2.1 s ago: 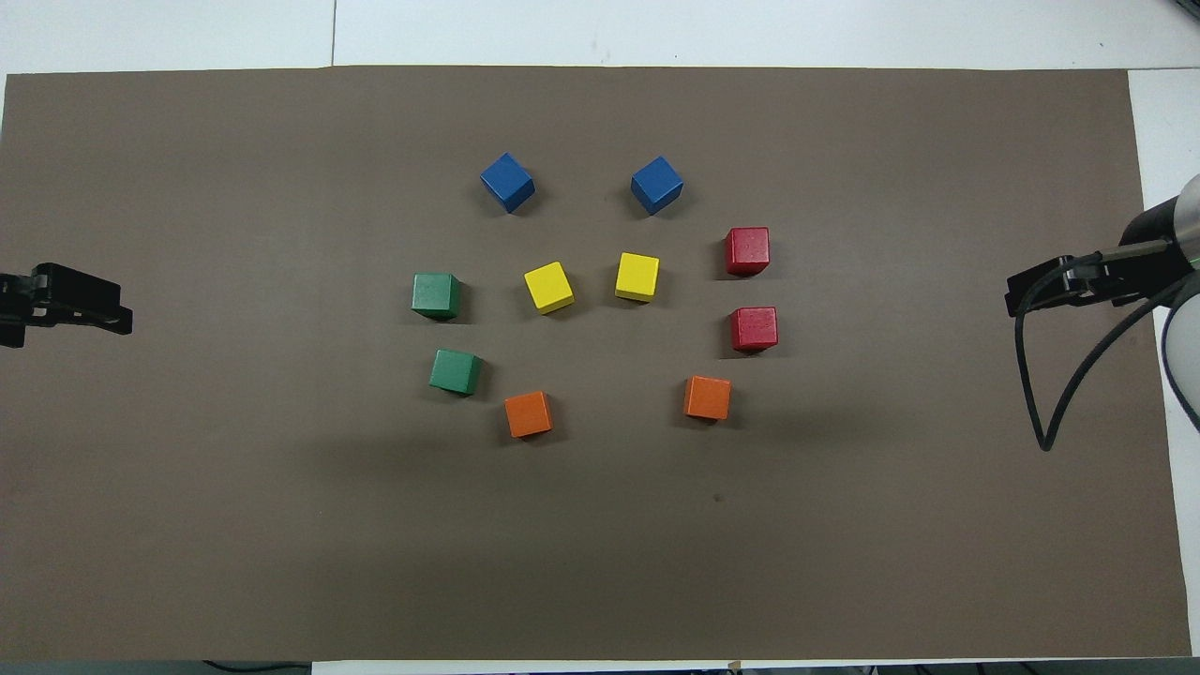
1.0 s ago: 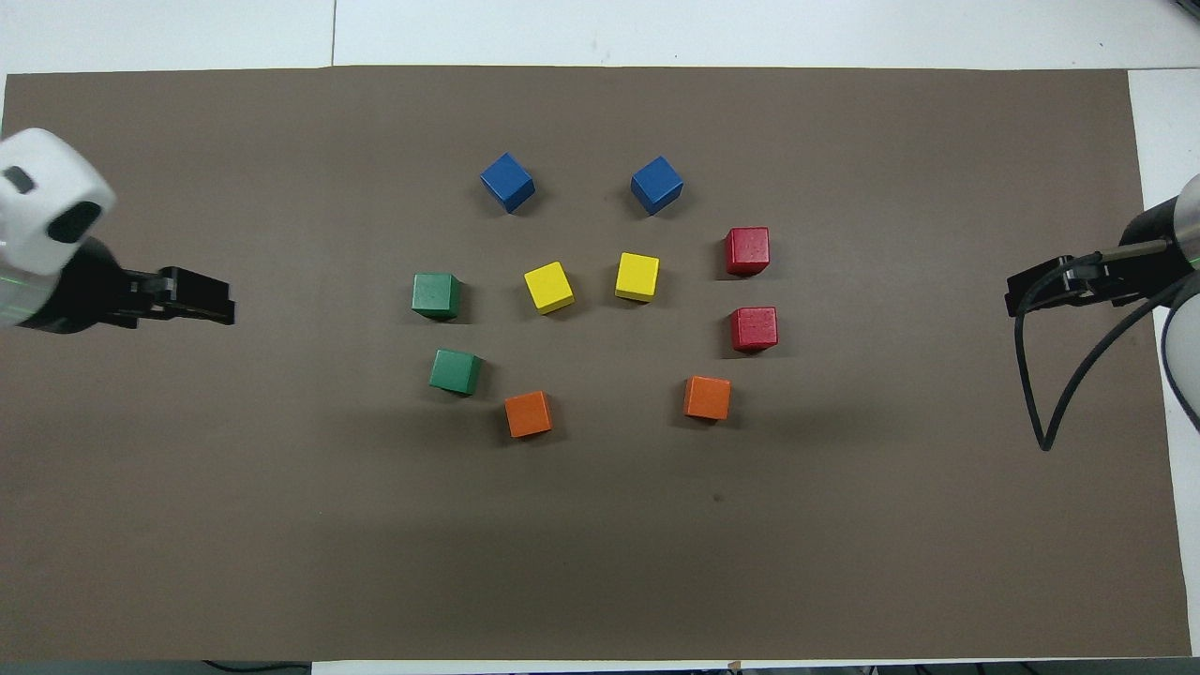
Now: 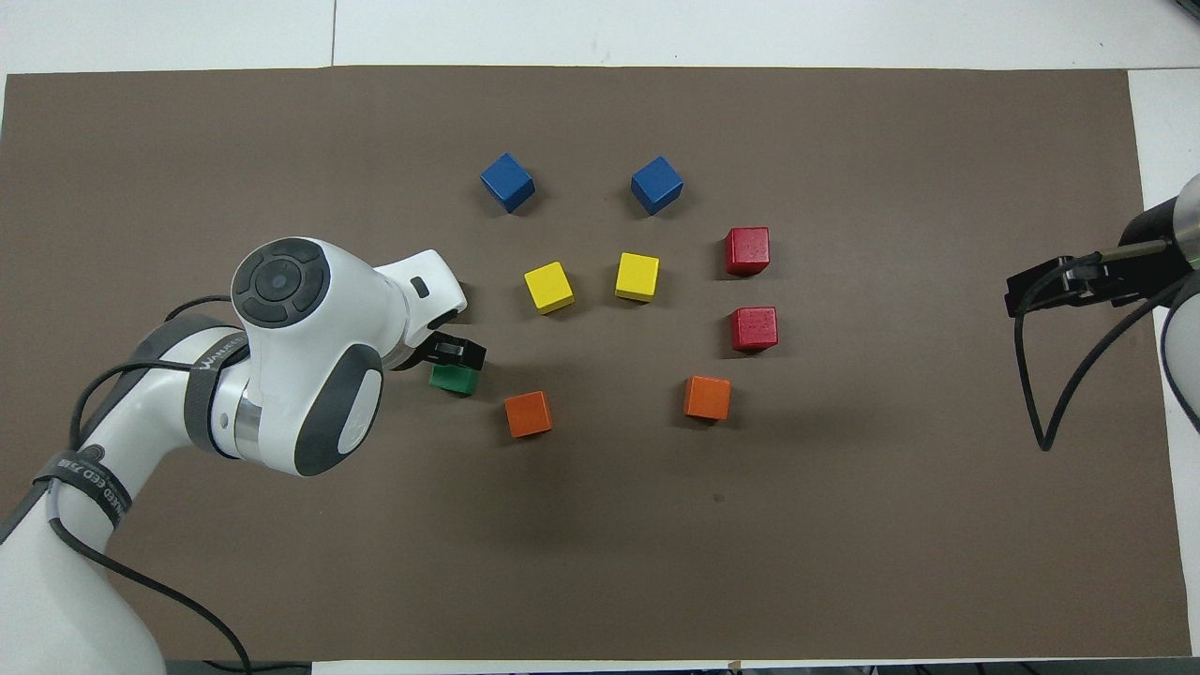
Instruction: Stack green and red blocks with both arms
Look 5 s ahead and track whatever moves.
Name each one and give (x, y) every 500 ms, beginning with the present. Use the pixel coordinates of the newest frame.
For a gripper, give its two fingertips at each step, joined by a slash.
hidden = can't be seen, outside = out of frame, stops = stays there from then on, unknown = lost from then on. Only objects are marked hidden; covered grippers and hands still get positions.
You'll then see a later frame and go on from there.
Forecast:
green block: (454, 371) (454, 371) (454, 371) (454, 371) (453, 371) (406, 361) (241, 341) (120, 368) (145, 388) (162, 400) (165, 403)
red block: (754, 328) (754, 328) (754, 328) (754, 328) (754, 328) (754, 328) (754, 328) (754, 328) (754, 328) (754, 328) (777, 315)
robot's left gripper: (466, 354)/(400, 340) (482, 371)/(418, 354) (484, 374)/(421, 357) (491, 376)/(435, 361) (484, 375)/(449, 365) (442, 357)/(404, 349) (258, 332)/(213, 333) (144, 363)/(100, 365) (170, 383)/(130, 385) (182, 395)/(144, 397) (185, 397)/(148, 400)
robot's right gripper: (1116, 296)/(1016, 306) (1104, 298)/(1004, 307) (978, 309)/(878, 312) (855, 296)/(768, 293) (825, 300)/(749, 296) (821, 322)/(749, 318) (820, 328)/(750, 324) (811, 330)/(742, 327) (809, 333)/(741, 332) (799, 333)/(733, 332) (781, 336)/(742, 336)

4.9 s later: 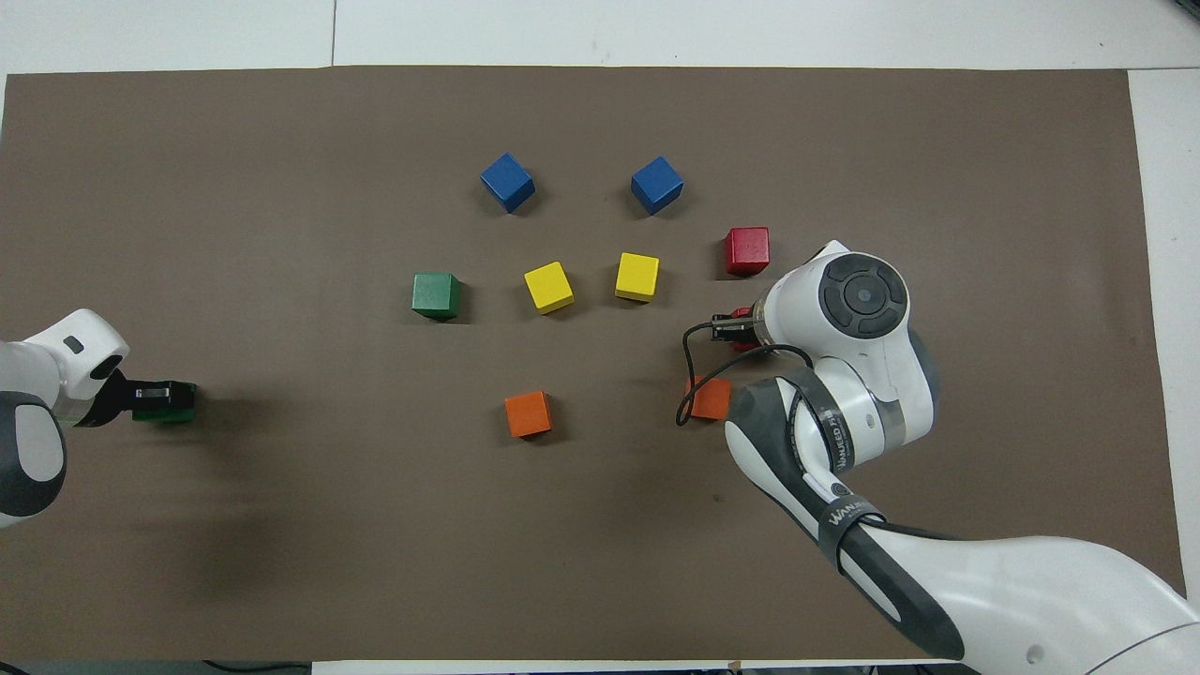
green block: (435, 294) (435, 294) (435, 294) (435, 294) (435, 294) (435, 294) (435, 294) (435, 294) (369, 286) (158, 330) (105, 364)
red block: (754, 328) (843, 279) (950, 266) (943, 280) (936, 288) (936, 290) (936, 291) (936, 291) hidden hidden (936, 291)
robot's left gripper: (185, 397)/(148, 400) (187, 401)/(139, 401) (134, 328)/(54, 319) (319, 280)/(243, 279) (427, 276)/(359, 273) (451, 281)/(386, 276) (459, 285)/(396, 280) (462, 295)/(417, 291) (410, 285)/(371, 284) (180, 327)/(134, 329) (120, 364)/(78, 366)
robot's right gripper: (783, 335)/(732, 335) (864, 287)/(823, 291) (992, 275)/(951, 281) (968, 285)/(929, 292) (963, 293)/(925, 299) (961, 296)/(923, 301) (988, 287)/(921, 298) (979, 237)/(897, 247) (850, 238)/(776, 243) (815, 253)/(746, 252) (804, 236)/(738, 233)

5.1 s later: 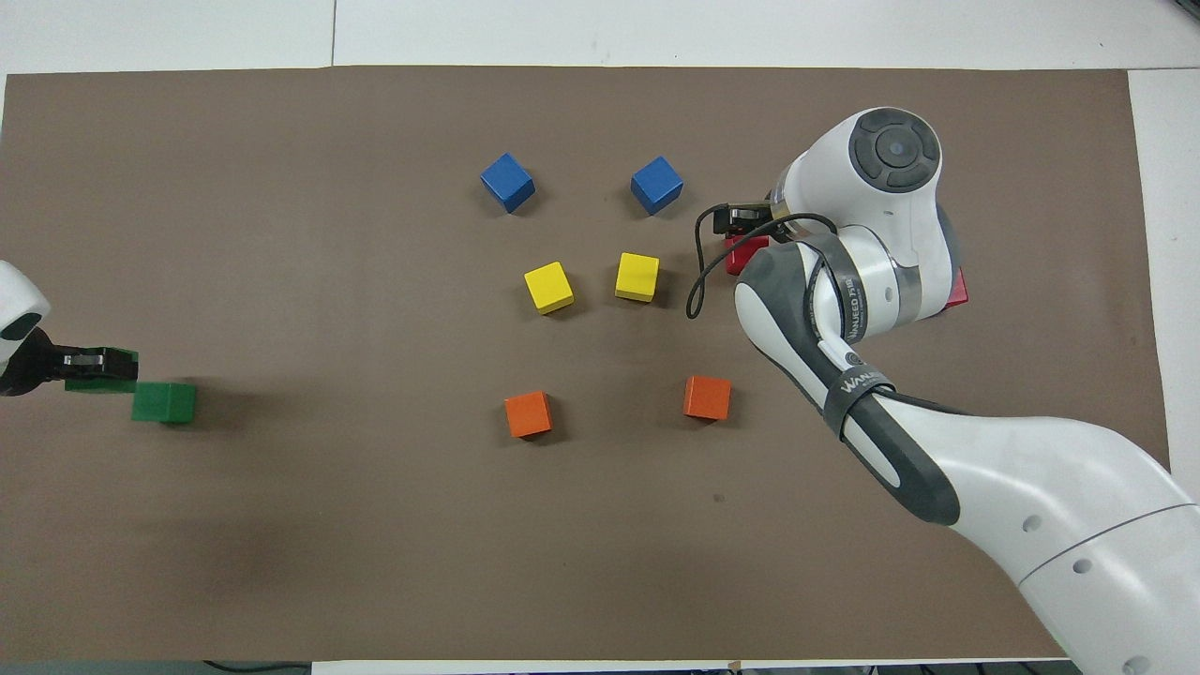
green block: (101, 369) (123, 389) stops
red block: (746, 249) (746, 249) (763, 240) (856, 223) (981, 227) (967, 248) (961, 261) (956, 268) (955, 273) stops
robot's left gripper: (127, 369)/(85, 371) (151, 387)/(111, 388) (148, 392)/(107, 393) (148, 393)/(108, 393) (148, 394)/(108, 393) (164, 405)/(109, 401) (170, 405)/(102, 401) (109, 353)/(31, 344) (80, 333)/outside (98, 322)/outside (105, 332)/(1, 347)
robot's right gripper: (802, 237)/(736, 234) (793, 250)/(729, 247) (773, 262)/(736, 262) (882, 221)/(839, 226) (1025, 234)/(981, 241) (985, 258)/(944, 265) (982, 267)/(942, 274) (979, 273)/(939, 279) (978, 279)/(938, 285) (978, 280)/(939, 286) (974, 288)/(935, 294)

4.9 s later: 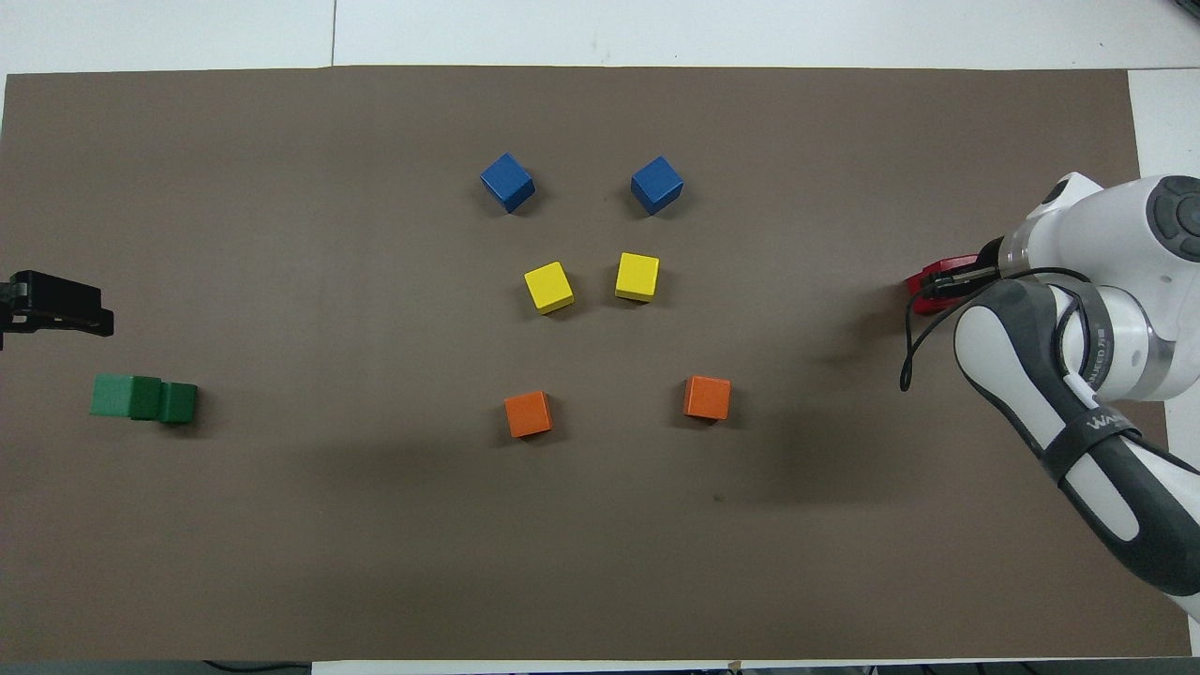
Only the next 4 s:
robot's right gripper: (974, 287)/(935, 293) (974, 292)/(935, 297) (976, 292)/(937, 298) (978, 292)/(939, 298) (997, 289)/(929, 299) (1024, 262)/(950, 273) (1120, 261)/(1025, 275) (1148, 276)/(1043, 283) (1146, 275)/(1042, 282)

